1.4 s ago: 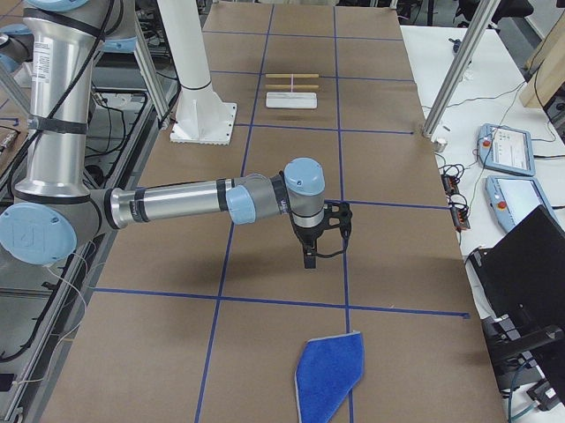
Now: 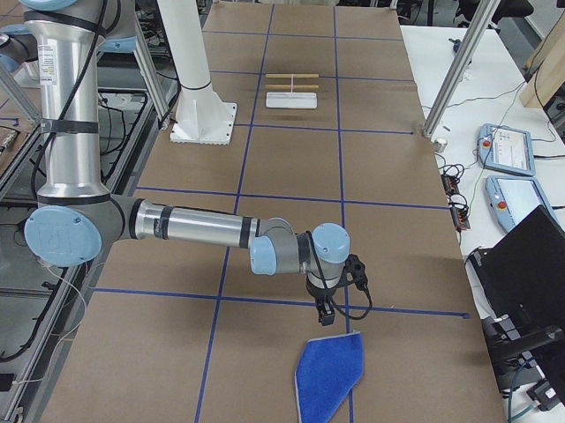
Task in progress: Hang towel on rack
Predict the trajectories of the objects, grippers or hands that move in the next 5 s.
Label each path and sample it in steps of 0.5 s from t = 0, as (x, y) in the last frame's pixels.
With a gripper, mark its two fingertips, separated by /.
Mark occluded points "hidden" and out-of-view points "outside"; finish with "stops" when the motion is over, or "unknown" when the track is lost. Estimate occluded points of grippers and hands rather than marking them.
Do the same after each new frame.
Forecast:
blue towel: (328, 375) (328, 375) (328, 375) (329, 373) (331, 367) (334, 361) (336, 305) (336, 223) (332, 162) (329, 112) (334, 101)
robot's left gripper: outside outside outside outside outside outside outside (335, 1)/(334, 4) (343, 16)/(344, 17) (334, 35)/(342, 34) (323, 54)/(340, 50)
robot's right gripper: (313, 290)/(322, 319) (317, 318)/(333, 345) (309, 330)/(328, 353) (304, 333)/(322, 352) (308, 340)/(316, 348) (327, 336)/(327, 337) (357, 280)/(357, 281) (352, 193)/(352, 194) (342, 125)/(342, 126) (336, 84)/(336, 85) (341, 64)/(341, 64)

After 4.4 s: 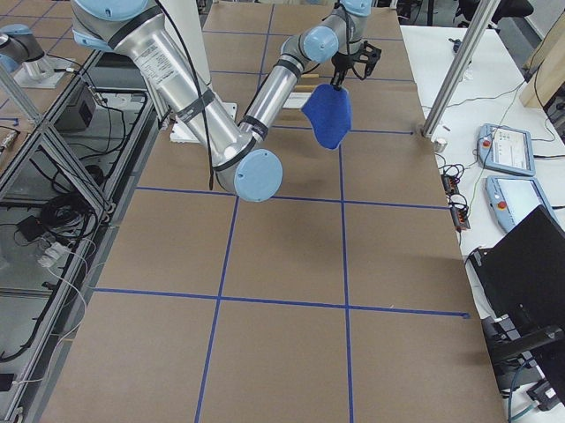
blue towel: (328, 115) (333, 103) (338, 92) (343, 81) (341, 79) (328, 79) (315, 79) (306, 82) (297, 84) (292, 86) (293, 87)
robot's left gripper: (337, 32)/(343, 31) (324, 51)/(339, 47) (323, 59)/(342, 53) (321, 62)/(340, 56) (325, 63)/(331, 62) (327, 61)/(327, 61) (324, 59)/(324, 59) (309, 61)/(309, 60) (292, 62)/(292, 62) stops
robot's right gripper: (337, 90)/(337, 90) (340, 67)/(340, 67) (343, 54)/(343, 55) (345, 50)/(344, 51) (345, 49)/(345, 50) (346, 49)/(343, 52) (347, 47)/(332, 63) (345, 53)/(329, 72) (335, 77)/(322, 96) (335, 88)/(322, 108) (335, 94)/(323, 114)

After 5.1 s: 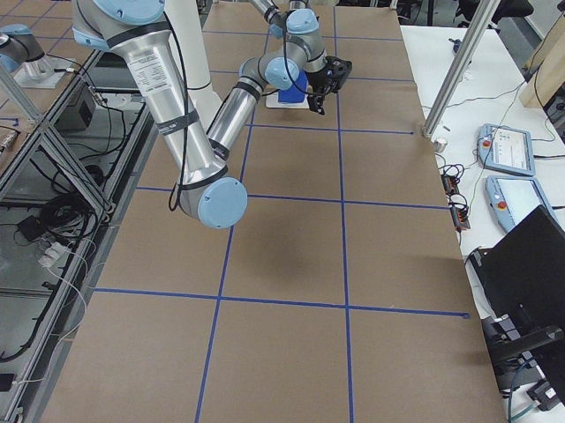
robot's left gripper: (290, 58)/(290, 58) (290, 58)/(290, 58) (287, 61)/(293, 57) (289, 61)/(296, 55) (309, 47)/(315, 40) (330, 29)/(333, 26) (342, 6)/(342, 9) outside/(339, 3) outside outside outside/(324, 0)
robot's right gripper: (335, 94)/(323, 114) (335, 94)/(323, 114) (335, 94)/(323, 114) (335, 94)/(323, 114) (336, 102)/(325, 122) (339, 125)/(330, 145) (340, 162)/(333, 184) (328, 199)/(324, 225) (312, 218)/(311, 245) (307, 220)/(305, 247) (305, 214)/(304, 241)

